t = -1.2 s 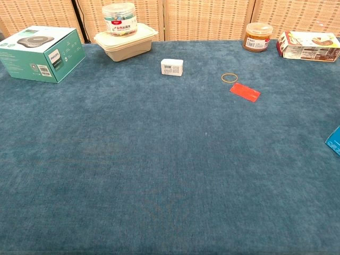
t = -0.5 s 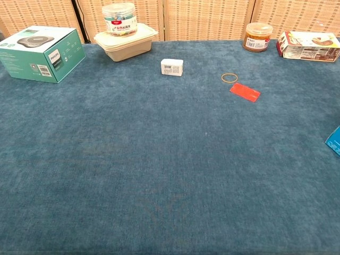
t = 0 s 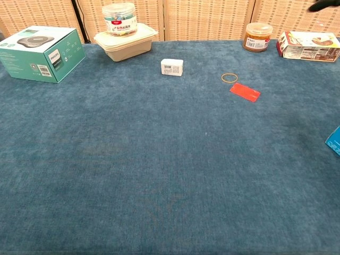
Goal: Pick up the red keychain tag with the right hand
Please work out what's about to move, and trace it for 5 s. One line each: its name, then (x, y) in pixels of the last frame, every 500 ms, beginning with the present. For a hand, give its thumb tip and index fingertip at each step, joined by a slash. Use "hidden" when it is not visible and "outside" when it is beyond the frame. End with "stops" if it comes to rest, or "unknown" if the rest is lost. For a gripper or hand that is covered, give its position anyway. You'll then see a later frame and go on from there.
right robot hand: (339, 63)/(309, 10) (305, 96)/(265, 45) (282, 99)/(249, 55) (259, 99)/(229, 58) (256, 101)/(224, 62) (256, 102)/(224, 64) (254, 100)/(224, 61) (250, 94)/(221, 54) (248, 92)/(219, 51) (254, 105)/(222, 67) (249, 100)/(219, 61)

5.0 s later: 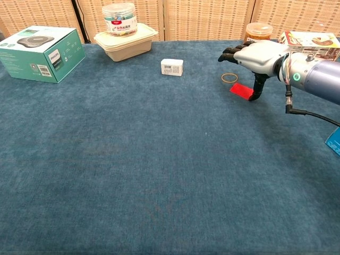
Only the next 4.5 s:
red rectangular tag: (245, 92) (245, 92) (245, 92) (244, 91) (244, 88) (247, 84) (252, 78) (265, 63) (286, 41) hidden
right robot hand: (249, 100)/(219, 61) (247, 102)/(229, 82) (246, 102)/(238, 88) (246, 97)/(241, 89) (245, 87)/(242, 88) (245, 77)/(244, 85) (249, 70)/(248, 78) (263, 49)/(260, 57) (287, 21)/(280, 28) outside

